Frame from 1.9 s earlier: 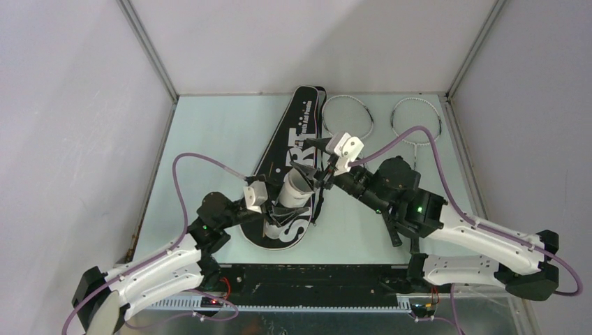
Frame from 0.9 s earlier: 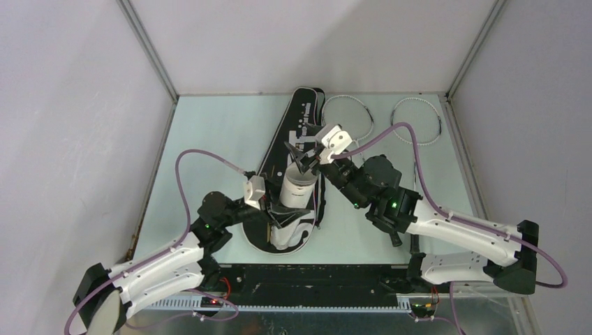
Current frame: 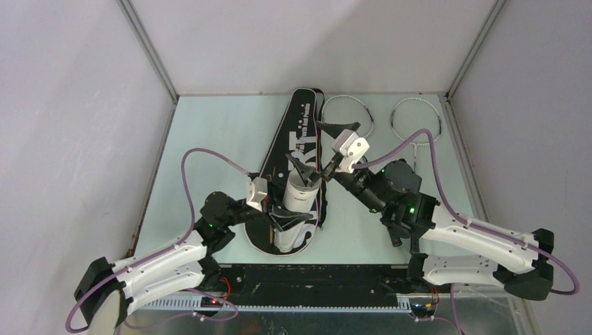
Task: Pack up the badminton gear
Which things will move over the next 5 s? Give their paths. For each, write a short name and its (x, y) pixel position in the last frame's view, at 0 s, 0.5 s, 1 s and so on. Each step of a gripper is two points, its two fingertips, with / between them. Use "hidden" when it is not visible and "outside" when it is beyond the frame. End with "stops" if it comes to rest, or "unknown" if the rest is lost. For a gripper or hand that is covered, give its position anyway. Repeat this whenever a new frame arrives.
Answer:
clear round tube lid: (304, 180) (303, 183) (303, 184) (306, 192) (310, 201) (311, 204) (313, 206) (315, 206) (314, 204) (314, 202) (314, 198)
robot's right gripper: (287, 153)/(315, 122) (318, 158)/(344, 130) (308, 183)/(326, 150) (307, 194)/(321, 159) (306, 200)/(318, 166) (322, 206)/(329, 171) (310, 222)/(309, 198) (316, 227)/(314, 204) (313, 224)/(312, 212) (312, 217)/(312, 217) (318, 221)/(318, 221)

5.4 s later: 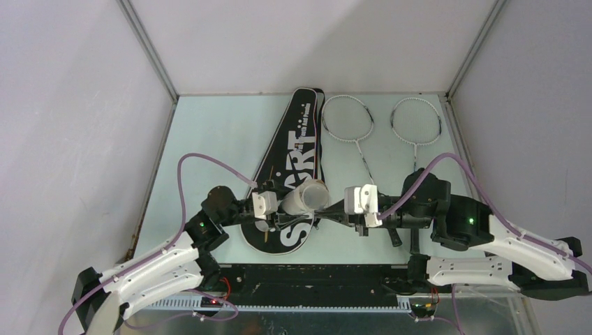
white shuttlecock tube: (293, 205) (293, 205) (292, 204) (292, 203) (292, 203) (292, 205) (291, 205) (283, 198) stops
clear round tube lid: (314, 194) (314, 193) (313, 191) (313, 190) (315, 190) (315, 193) (321, 206) (359, 265) (361, 267) (361, 267) (360, 262)
robot's left gripper: (305, 194)/(309, 214) (305, 194)/(308, 214) (305, 194)/(308, 214) (304, 195)/(308, 214) (304, 195)/(307, 215) (304, 196)/(307, 216) (304, 197)/(307, 218) (290, 189)/(298, 208) stops
robot's right gripper: (314, 213)/(314, 213) (308, 209)/(308, 209) (310, 206)/(310, 206) (308, 205)/(308, 205) (305, 210)/(306, 201) (308, 211)/(310, 197) (307, 202)/(309, 189) (337, 167)/(362, 150) (354, 227)/(372, 222) (360, 260)/(375, 256) (367, 257)/(369, 256)

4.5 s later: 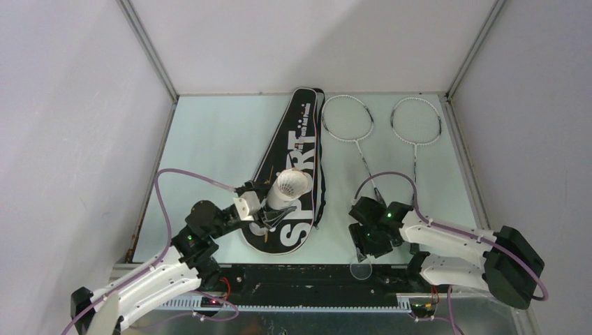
white shuttlecock tube: (282, 196) (282, 196) (282, 196) (282, 199) (287, 202) (291, 204) stops
clear round tube lid: (361, 267) (361, 264) (351, 235) (361, 189) (347, 194) (332, 201) (324, 199) stops
robot's left gripper: (288, 187)/(296, 205) (288, 187)/(296, 205) (288, 188)/(296, 205) (291, 187)/(298, 204) (298, 193)/(303, 212) stops
robot's right gripper: (359, 260)/(374, 256) (367, 257)/(370, 257) (363, 241)/(363, 241) (360, 186)/(360, 186) (345, 184)/(345, 184) (339, 190)/(339, 190) (331, 189)/(331, 189) (328, 186)/(328, 186) (330, 186)/(330, 186) (331, 186)/(332, 184) (324, 191)/(328, 185)

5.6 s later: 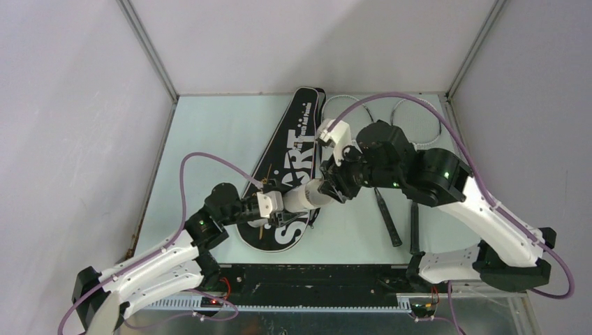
clear round tube lid: (321, 192) (316, 186) (310, 178) (307, 180) (304, 180) (300, 181) (298, 181) (296, 182) (294, 184) (296, 181) (299, 182)
robot's right gripper: (319, 189)/(326, 178) (311, 180)/(318, 168) (295, 166)/(303, 153) (289, 166)/(298, 154) (288, 159)/(298, 146) (281, 162)/(290, 150) (276, 165)/(285, 153) (278, 159)/(289, 145) (275, 165)/(286, 148) (280, 161)/(295, 142) (285, 159)/(312, 130)

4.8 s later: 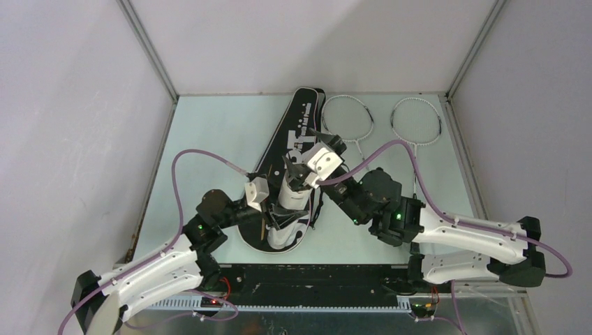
white shuttlecock tube: (290, 209) (290, 204) (290, 206) (290, 206) (290, 206) (289, 209) (283, 222) (281, 207) (280, 197) stops
clear round tube lid: (297, 180) (302, 187) (306, 195) (308, 196) (309, 197) (310, 205) (308, 232) (315, 219) (316, 207) (315, 203) (315, 201)
robot's left gripper: (303, 192)/(308, 210) (301, 193)/(306, 213) (302, 195)/(306, 215) (303, 196)/(306, 216) (302, 195)/(306, 215) (303, 198)/(305, 219) (301, 214)/(299, 234) (297, 200)/(297, 219) (294, 184)/(297, 203) (293, 184)/(296, 202) (290, 180)/(295, 198)
robot's right gripper: (283, 157)/(307, 131) (303, 160)/(329, 128) (307, 191)/(320, 157) (298, 193)/(311, 165) (309, 184)/(328, 161) (317, 187)/(333, 160) (332, 232)/(333, 194) (335, 242)/(331, 207) (320, 242)/(317, 213) (305, 225)/(306, 208) (305, 210)/(305, 210)

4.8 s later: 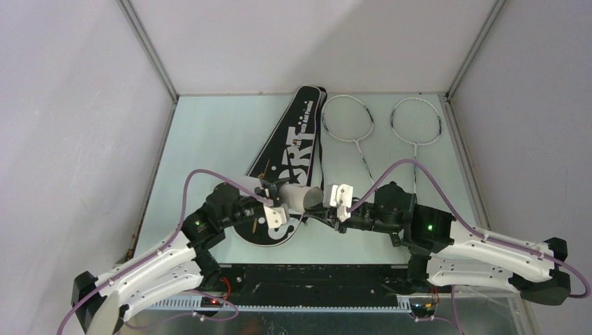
clear round tube lid: (314, 200) (316, 203) (317, 205) (316, 205) (314, 204) (314, 204) (314, 203) (315, 201) (315, 197) (320, 190) (321, 185)
robot's right gripper: (303, 212)/(304, 211) (308, 213)/(308, 213) (323, 219)/(323, 219) (317, 216)/(317, 216) (311, 214)/(311, 214) (310, 215)/(310, 215) (311, 219)/(311, 219) (309, 221)/(309, 221) (309, 217)/(309, 217) (317, 194)/(317, 194) (313, 198)/(313, 198)

